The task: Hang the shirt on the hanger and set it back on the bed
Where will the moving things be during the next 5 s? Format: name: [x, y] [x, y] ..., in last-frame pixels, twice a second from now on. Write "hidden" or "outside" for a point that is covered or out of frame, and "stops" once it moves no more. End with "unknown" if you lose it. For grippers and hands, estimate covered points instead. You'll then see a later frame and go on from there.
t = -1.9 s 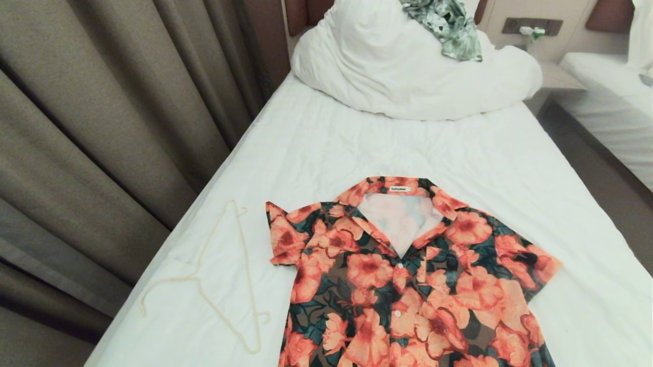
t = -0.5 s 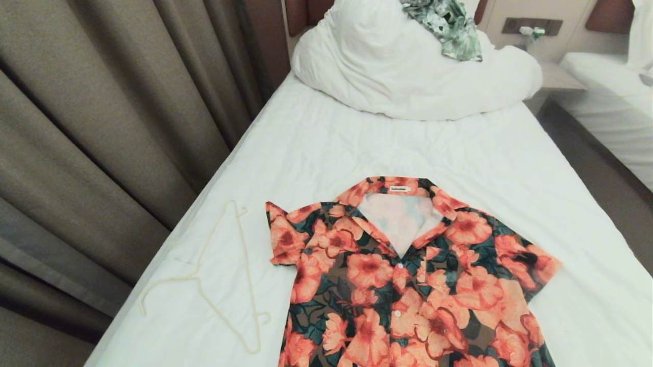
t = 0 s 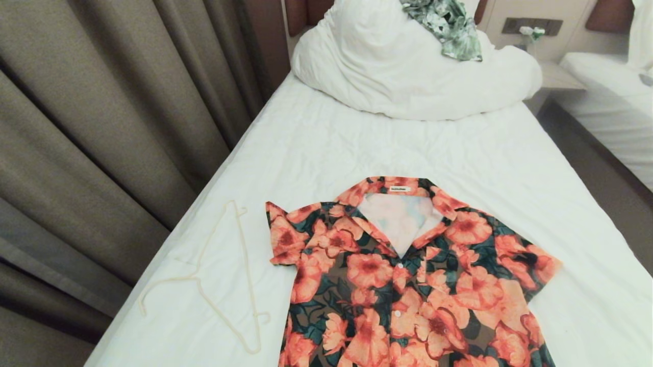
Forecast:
robot's left gripper: outside outside outside [49, 323] [130, 263] [143, 292] [171, 309] [185, 309] [200, 304] [208, 302] [214, 303]

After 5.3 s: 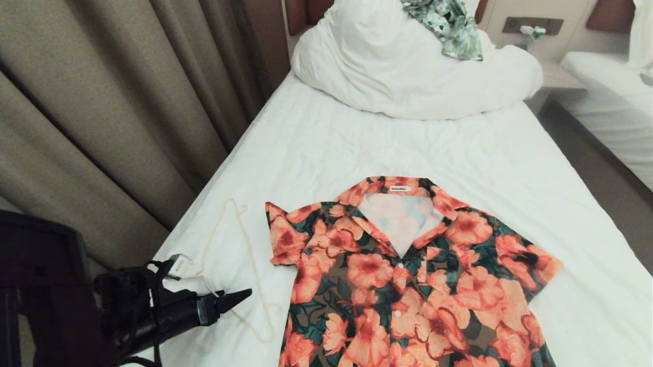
cream clothes hanger: [225, 274] [228, 272] [231, 269] [234, 261] [236, 251] [236, 231] [237, 208] [249, 207] [269, 219] [280, 228] [291, 237]
robot's left gripper: [227, 298] [236, 301] [244, 289] [244, 287] [237, 280] [230, 275] [226, 251] [238, 253] [237, 282] [240, 283] [244, 285]

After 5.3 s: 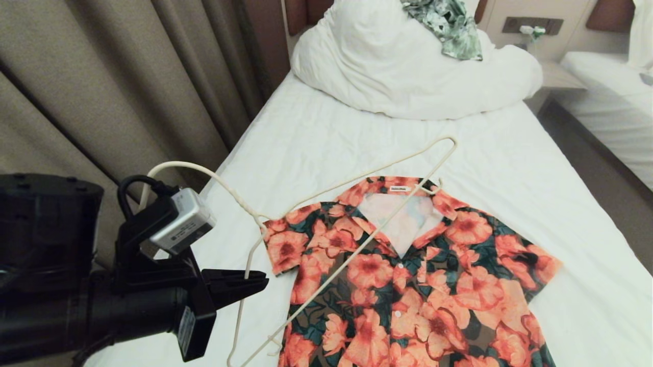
cream clothes hanger: [298, 243] [304, 242] [310, 242] [311, 242] [312, 242] stops
robot's left gripper: [247, 286] [255, 289] [263, 286] stops
robot's right gripper: outside outside outside outside [613, 225] [531, 226] [492, 229] [465, 219] [442, 213] [433, 214] [425, 211]

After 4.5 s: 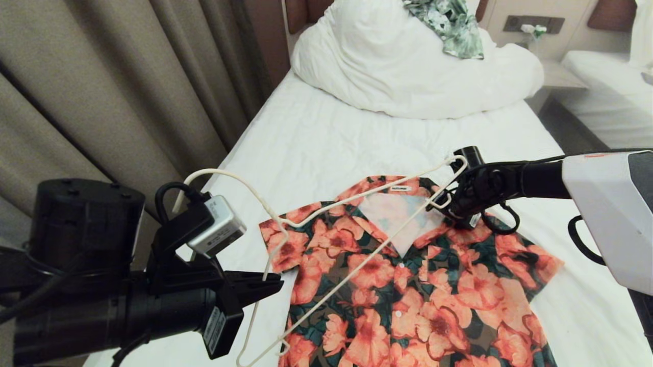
cream clothes hanger: [313, 244] [316, 246] [318, 249] [321, 251] [327, 250] [329, 254] [333, 260] [342, 274] [344, 279] [348, 280] [358, 278]
robot's left gripper: [264, 288] [264, 288] [266, 290] [269, 288] [279, 289] [280, 290] [285, 296] [296, 312] [298, 315] [306, 304] [315, 304]
robot's right gripper: [432, 213] [425, 211] [430, 204] [449, 196] [464, 184] [461, 186] [469, 181] [441, 175] [408, 192] [409, 221] [411, 247]

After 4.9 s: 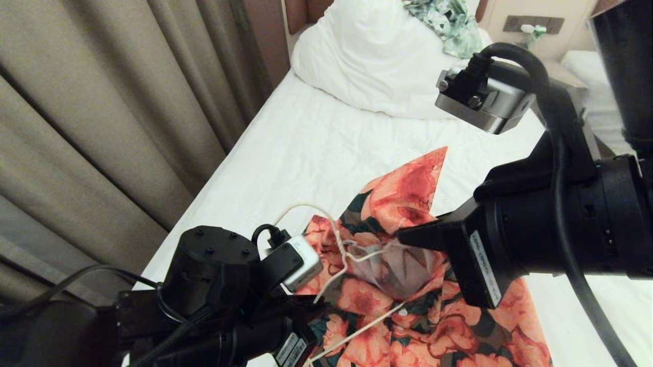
cream clothes hanger: [356, 279] [369, 271] [380, 264] [386, 260] [385, 263] [386, 262] [396, 261] [403, 265] stops
orange floral shirt: [415, 284] [421, 288] [423, 292] [408, 295] [399, 302] stops
robot's left gripper: [314, 308] [322, 296] [333, 277] [330, 273] [332, 271] [333, 269] [353, 272] [358, 284] stops
robot's right gripper: [410, 240] [417, 267] [416, 266] [413, 260] [417, 258] [451, 247] [516, 224] [497, 229] [479, 244] [474, 258] [457, 264]

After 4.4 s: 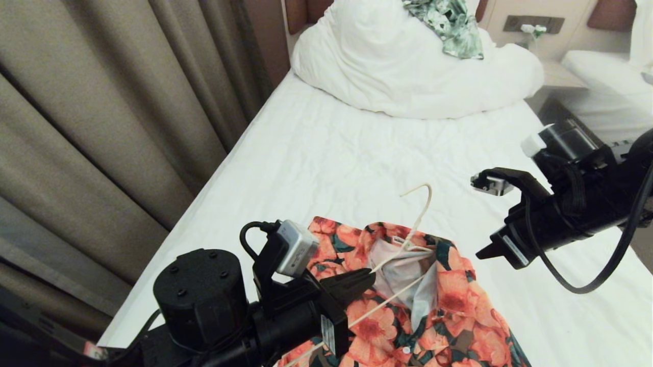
cream clothes hanger: [405, 269] [405, 269] [406, 268] [407, 264] [411, 255] [415, 254] [409, 233] [404, 212] [398, 178] [393, 160] [388, 143]
orange floral shirt: [402, 306] [402, 306] [402, 306] [403, 304] [406, 298] [414, 287] [416, 282] [419, 275] [422, 253] [425, 242] [429, 235]
robot's left gripper: [359, 285] [360, 285] [360, 284] [360, 283] [362, 274] [375, 293] [374, 284] [361, 229] [351, 196] [341, 178] [337, 172]
robot's right gripper: [477, 254] [462, 263] [438, 269] [436, 259] [456, 219] [469, 173] [479, 165] [489, 149] [505, 74] [469, 57] [464, 70]

